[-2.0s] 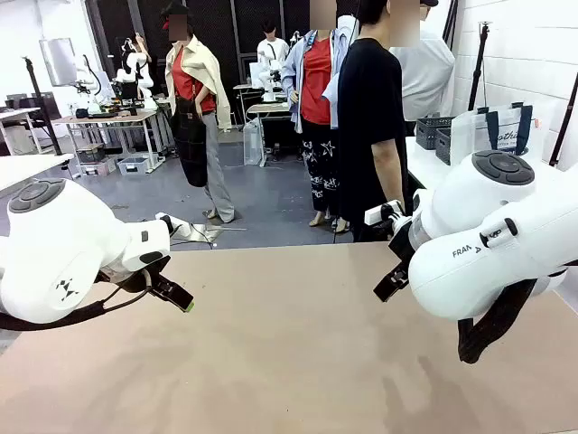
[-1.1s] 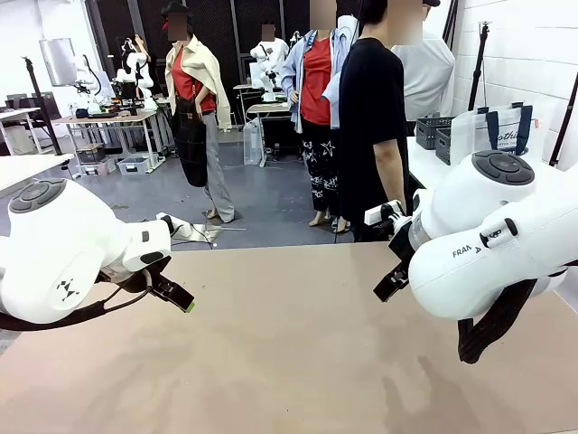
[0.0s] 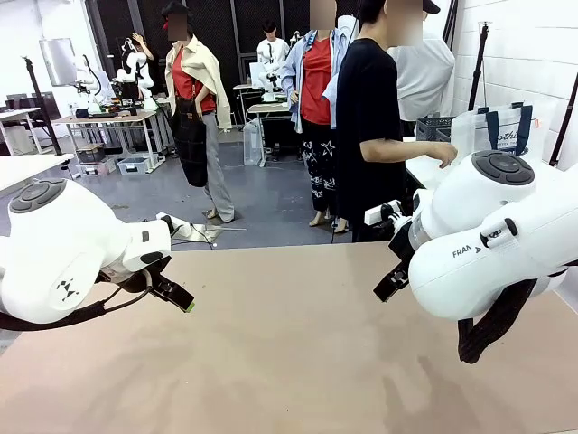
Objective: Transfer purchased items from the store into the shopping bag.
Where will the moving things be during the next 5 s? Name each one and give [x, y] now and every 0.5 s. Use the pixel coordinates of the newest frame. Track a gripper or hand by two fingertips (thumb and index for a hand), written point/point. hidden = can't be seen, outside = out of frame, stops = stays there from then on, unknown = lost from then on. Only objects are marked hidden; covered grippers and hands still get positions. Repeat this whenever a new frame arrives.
translucent shopping bag with navy handles: [499, 145] [494, 144] [470, 141] [449, 142] [400, 157] [322, 207] [300, 248] [295, 261] stops
hand on the left: [453, 155]/[442, 167] [459, 147]/[465, 152] [431, 134]/[444, 141] [405, 135]/[418, 141] [357, 152]/[367, 159] [295, 180]/[296, 196] [279, 212]/[280, 233] outside outside outside outside
hand on the right: outside outside outside outside outside [346, 186]/[351, 205] [322, 227]/[335, 259] [327, 231]/[338, 267] [373, 221]/[381, 243] [401, 215]/[406, 229] outside

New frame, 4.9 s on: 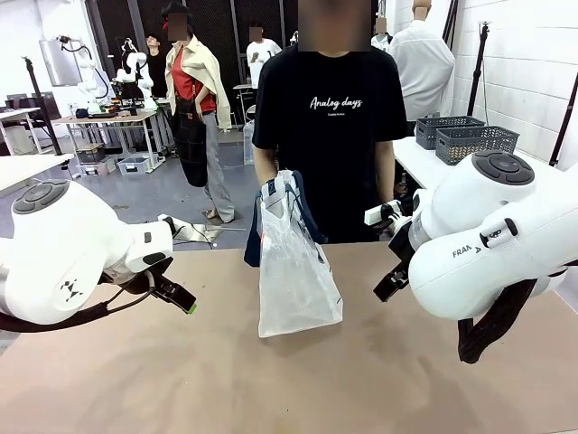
gray plastic basket: [476, 146] [476, 146] [476, 146] hidden [476, 146] [471, 141] [465, 137] [452, 139] [453, 143] [459, 159] [441, 179]
brown spiral notebook: [471, 153] [471, 153] hidden hidden [471, 153] [465, 148] [460, 144] [449, 147] [450, 152] [451, 167] [431, 188]
hand on the left: outside outside outside [395, 215]/[390, 225] [412, 208]/[405, 220] [425, 179]/[419, 193] [437, 150]/[433, 165] [437, 143]/[437, 158] [432, 146]/[430, 163] [415, 140]/[422, 165] [393, 155]/[398, 174]
hand on the right: outside outside outside outside [445, 132]/[442, 146] [439, 129]/[438, 140] [433, 126]/[434, 135] [416, 128]/[424, 137] [414, 131]/[423, 140] [411, 137]/[419, 148] [398, 150]/[405, 162]
robot's left gripper: [191, 311]/[162, 295] [193, 312]/[164, 295] [225, 291]/[193, 280] [241, 239]/[204, 230] [245, 211]/[207, 205] [247, 190]/[209, 188] [248, 167]/[212, 173] [250, 168]/[215, 177] [252, 171]/[218, 183] [258, 177]/[225, 189] [264, 182]/[232, 195]
robot's right gripper: [409, 277]/[379, 299] [406, 279]/[376, 301] [384, 271]/[350, 287] [391, 200]/[347, 205] [391, 165]/[345, 167] [371, 170]/[325, 165] [347, 146]/[303, 137] [345, 150]/[302, 142] [334, 182]/[292, 174] [331, 192]/[291, 185] [329, 198]/[289, 190]

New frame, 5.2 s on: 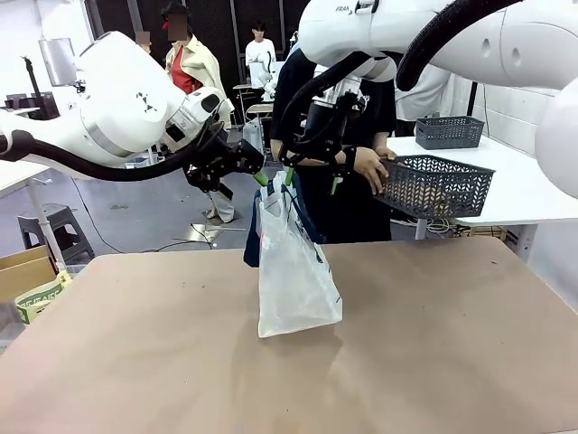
translucent shopping bag with navy handles: [295, 261] [295, 261] [295, 261] [293, 261] [292, 259] [288, 254] [293, 249] [295, 250] [296, 258] stops
gray plastic basket: [433, 186] [438, 215] [447, 244] [452, 263] [470, 283] [470, 283] [468, 281] [461, 274] stops
brown spiral notebook: [424, 196] [425, 226] [429, 249] [431, 263] [444, 282] [444, 282] [443, 279] [433, 250] [417, 190] [398, 186] [395, 190]
red-handled tool: hidden hidden [457, 243] [462, 253] [476, 269] [476, 269] [475, 269] [471, 265] [471, 265] [471, 265] hidden
yellow utility knife: hidden hidden hidden [468, 269] [484, 286] [484, 286] [482, 284] [474, 276] stops
hand on the left: [384, 161]/[388, 178] [387, 175]/[387, 196] [397, 191]/[393, 217] [397, 208]/[394, 235] [405, 224]/[400, 252] [406, 225]/[399, 249] [404, 224]/[398, 248] [403, 210]/[398, 233] [413, 171]/[411, 189] [396, 166]/[394, 184] [392, 169]/[390, 187]
hand on the right: [393, 156]/[399, 167] [403, 174]/[422, 189] [417, 192]/[437, 209] [418, 206]/[441, 222] [425, 220]/[450, 236] [430, 199]/[443, 216] [443, 256]/[473, 269] [441, 224]/[456, 230] [423, 167]/[436, 171] [436, 229]/[455, 237] [449, 278]/[479, 284]
robot's left gripper: [266, 185]/[234, 197] [266, 191]/[234, 204] [269, 197]/[238, 210] [268, 206]/[239, 217] [263, 214]/[249, 218] [251, 212]/[251, 212] [232, 217]/[232, 217] [221, 224]/[221, 224] [217, 237]/[216, 237] [213, 236]/[213, 236] [221, 234]/[221, 234]
robot's right gripper: [328, 194]/[288, 186] [325, 181]/[285, 172] [323, 196]/[284, 188] [322, 203]/[290, 197] [312, 210]/[299, 208] [314, 203]/[314, 202] [351, 204]/[351, 204] [369, 210]/[368, 210] [370, 218]/[369, 218] stops

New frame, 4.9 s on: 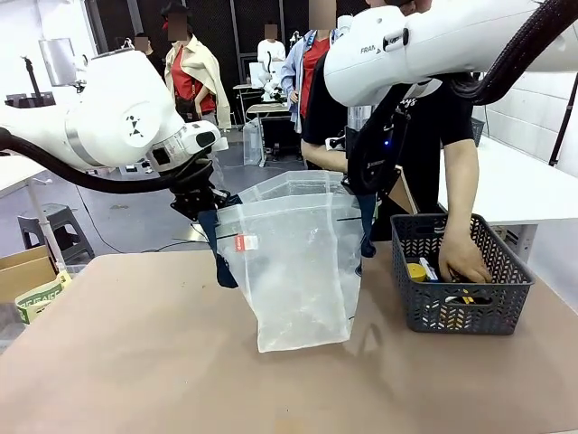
brown spiral notebook: [395, 190] [396, 191] [400, 189] [387, 181] [378, 175] [331, 139] [293, 153] [295, 245] [296, 282] stops
black scissors: [448, 278] [448, 278] [454, 276] [463, 270] [475, 224] [458, 191] [417, 165] [365, 140] [315, 129] [289, 149] [282, 198]
yellow-handled screwdriver: [459, 282] [457, 284] [444, 278] [453, 278] [470, 226] [463, 186] [417, 158] [355, 137] [296, 137] [283, 175] [292, 206]
yellow utility knife: [474, 276] [475, 278] [468, 276] [463, 273] stops
hand on the left: [392, 169]/[390, 187] [393, 170]/[391, 188] [395, 170]/[393, 188] [379, 166]/[380, 184] [370, 163]/[373, 180] [314, 129]/[325, 151] [275, 104]/[286, 134] [277, 116]/[286, 147] [296, 94]/[308, 106] [284, 105]/[279, 124] [282, 161]/[275, 176]
hand on the right: [448, 279]/[479, 285] [454, 274]/[480, 281] [447, 263]/[470, 269] [456, 254]/[479, 260] [461, 220]/[479, 230] [445, 194]/[462, 205] [431, 178]/[445, 190] outside [311, 127]/[305, 147] [297, 137]/[294, 158] [289, 159]/[291, 183]

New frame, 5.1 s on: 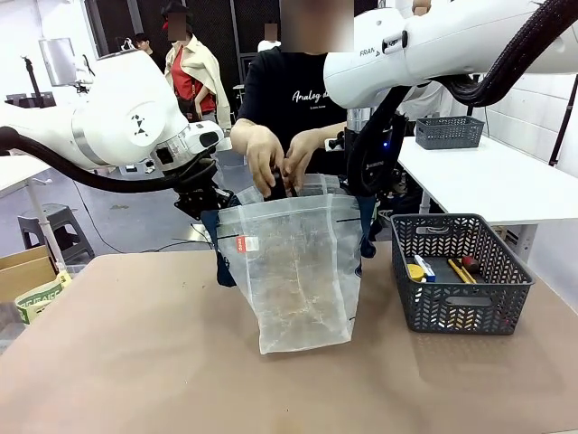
black scissors: [281, 208] [315, 312] [317, 317] stops
yellow-handled screwdriver: [294, 212] [310, 327] [308, 333] stops
white marker with blue cap: [424, 269] [424, 269] [424, 269] [429, 269] [434, 266] [401, 250] [345, 227] [289, 204] [272, 250] [281, 340] [281, 340]
yellow tape measure: [415, 272] [415, 272] [415, 272] [415, 272] hidden hidden hidden hidden hidden [292, 302] [292, 302]
red-handled tool: [471, 265] [471, 265] [471, 265] [469, 267] [469, 267] [432, 248] [368, 220] [304, 192] [282, 233] [288, 321] [288, 321]
yellow utility knife: [462, 272] [462, 272] [462, 272] [456, 273] [458, 271] [427, 252] [366, 220] [305, 189] [290, 227] [304, 311] [304, 311]
hand on the left: [282, 172]/[274, 186] [302, 160]/[299, 173] [375, 178]/[368, 189] [433, 259]/[423, 269] [430, 263]/[422, 274] [396, 244]/[388, 257] [343, 219]/[335, 234] [290, 194]/[281, 211] [320, 178]/[313, 193] [405, 168]/[401, 179] [431, 256]/[420, 267]
hand on the right: [287, 164]/[290, 188] [329, 150]/[331, 175] [414, 207]/[430, 222] [443, 261]/[467, 272] [446, 260]/[466, 271] [414, 237]/[433, 250] [359, 203]/[371, 221] [305, 170]/[310, 192] [342, 183]/[351, 204] [441, 228]/[461, 244] [452, 272]/[477, 286]

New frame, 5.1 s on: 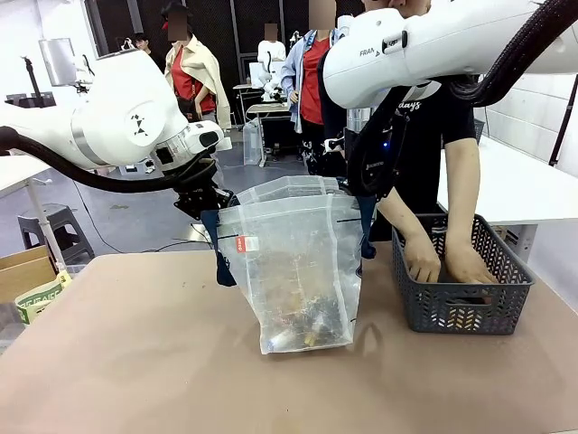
black and white pen: [421, 287] [422, 258] hidden [301, 150] [293, 149] [284, 146] [280, 143] hidden hidden hidden hidden
black pen with pink cap: [495, 316] [467, 301] [454, 300] [457, 288] [460, 277] hidden hidden [277, 141] hidden hidden hidden
small white eraser: [445, 323] [453, 322] [460, 317] [470, 307] [475, 294] hidden hidden [290, 164] hidden hidden hidden
hand on the left: [436, 274]/[424, 285] [433, 245]/[422, 253] outside [302, 137]/[303, 147] [295, 135]/[295, 146] [284, 136]/[280, 147] [275, 150]/[267, 163] [270, 178]/[264, 192] [281, 180]/[276, 195] [289, 181]/[285, 198] outside
hand on the right: [454, 280]/[480, 294] [456, 284]/[470, 300] [454, 289]/[465, 307] [460, 288]/[476, 304] [458, 280]/[474, 293] [421, 217]/[429, 229] [352, 154]/[357, 166] [281, 143]/[289, 159] [286, 137]/[284, 148] [317, 146]/[315, 153] [400, 185]/[420, 195]

